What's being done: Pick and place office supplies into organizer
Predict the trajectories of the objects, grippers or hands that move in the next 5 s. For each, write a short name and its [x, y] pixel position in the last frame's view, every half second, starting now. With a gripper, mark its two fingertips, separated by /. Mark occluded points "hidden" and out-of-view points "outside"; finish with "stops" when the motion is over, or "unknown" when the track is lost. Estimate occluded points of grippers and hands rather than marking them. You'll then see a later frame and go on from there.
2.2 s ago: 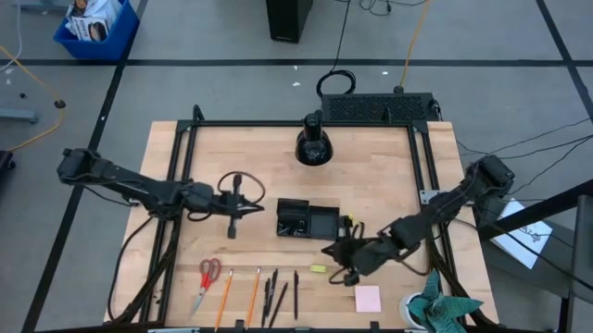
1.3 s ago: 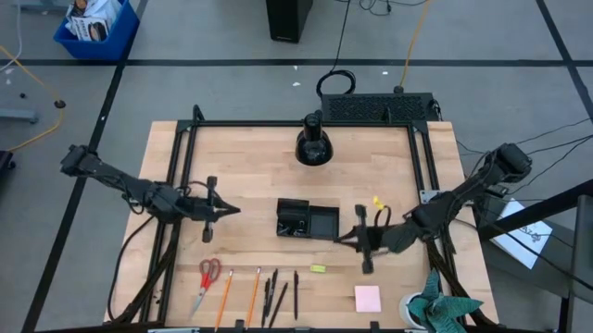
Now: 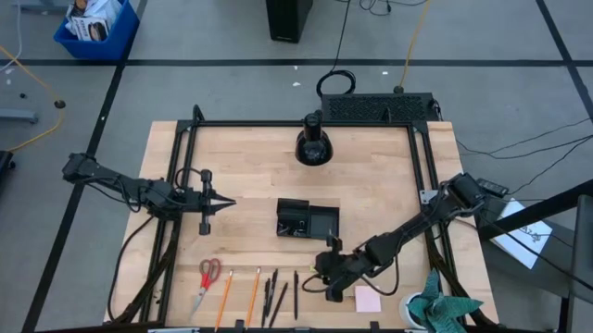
black pen: [296, 294] [296, 294] [296, 294] [296, 294] [296, 294] [296, 294] [296, 294] [296, 294] [296, 294] [296, 298] [298, 306]
robot's right gripper: [315, 277]/[315, 269] [319, 275]/[320, 262] [322, 274]/[323, 262] [321, 271]/[322, 270] [315, 271]/[315, 269] [301, 255]/[301, 255] [304, 269]/[302, 260] [304, 266]/[300, 256] [303, 268]/[300, 259] [301, 267]/[301, 266] [295, 264]/[295, 264]

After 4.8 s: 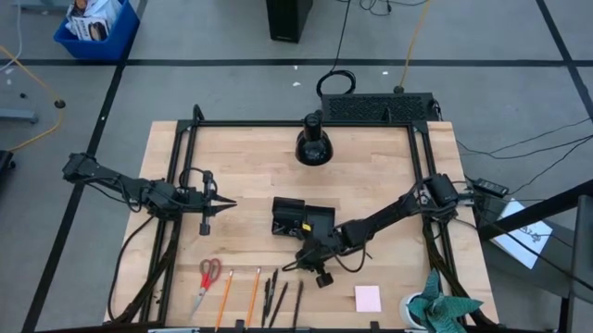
small green eraser: hidden [294, 272] [294, 272] [293, 272] [293, 272] [291, 261] [287, 243] [283, 226] stops
robot's right gripper: [298, 267]/[298, 266] [294, 260]/[294, 260] [298, 274]/[295, 268] [297, 273]/[292, 264] [297, 274]/[294, 270] [295, 272]/[293, 269] [285, 246]/[285, 242] [285, 225]/[285, 222] [287, 224]/[288, 221] [287, 226]/[288, 218] [286, 233]/[286, 228]

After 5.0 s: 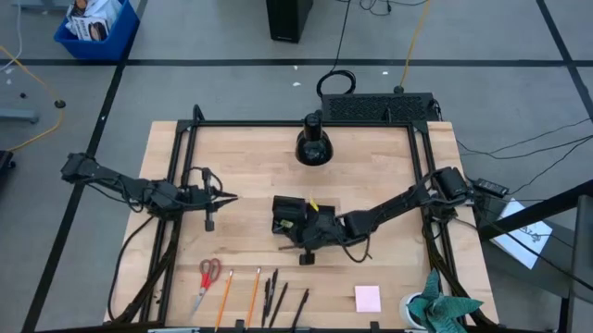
robot's left gripper: [239, 196]/[239, 198] [254, 196]/[254, 196] [267, 189]/[267, 189] [274, 193]/[274, 193] [274, 198]/[274, 199] [274, 200]/[274, 200] [271, 194]/[271, 194] [255, 210]/[255, 210] [245, 216]/[245, 216] [245, 216]/[245, 216] [246, 208]/[246, 209]
robot's right gripper: [286, 233]/[286, 228] [298, 245]/[298, 245] [318, 250]/[318, 250] [325, 243]/[325, 243] [330, 238]/[330, 238] [327, 234]/[327, 234] [321, 242]/[321, 242] [319, 257]/[319, 257] [307, 244]/[307, 244] [311, 224]/[311, 224] [340, 209]/[340, 209]

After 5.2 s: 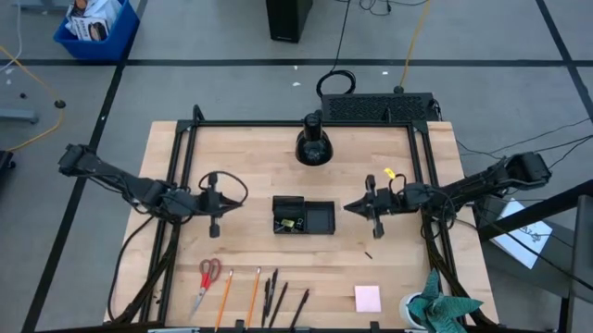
orange pencil: [224, 300] [224, 300] [224, 300] [224, 300] [224, 300] [224, 300] [225, 300] hidden hidden [252, 266] hidden
robot's left gripper: [243, 204]/[243, 205] [234, 233]/[234, 233] [236, 280]/[237, 281] [228, 285]/[230, 287] [227, 279]/[237, 286] [227, 279]/[236, 286] [229, 282]/[237, 289] [237, 288]/[237, 289] [254, 274]/[255, 275] [281, 243]/[282, 243] [312, 203]/[312, 203]

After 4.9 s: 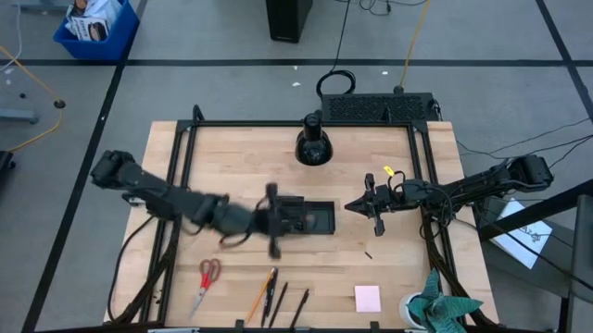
robot's left gripper: [309, 213]/[309, 214] [310, 190]/[310, 190] [302, 192]/[302, 193] [301, 197]/[301, 197] [302, 199]/[302, 202] [270, 246]/[272, 253] [265, 288]/[267, 295] [253, 278]/[256, 285] [252, 274]/[254, 281] [266, 271]/[271, 276] [266, 268]/[271, 273]

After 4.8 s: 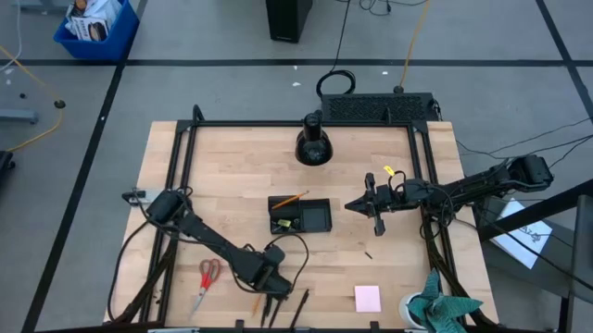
orange pencil: [260, 290] [261, 290] [258, 282] hidden [286, 202] [287, 201] [289, 199] [290, 201] [291, 208] stops
robot's left gripper: [266, 268]/[271, 273] [264, 268]/[268, 274] [266, 272]/[267, 273] [279, 254]/[280, 254] [297, 224]/[297, 225] [300, 189]/[301, 190] [298, 189]/[298, 190] [300, 196]/[300, 197] [300, 192]/[301, 197] [289, 185]/[291, 195] [229, 235]/[234, 241]

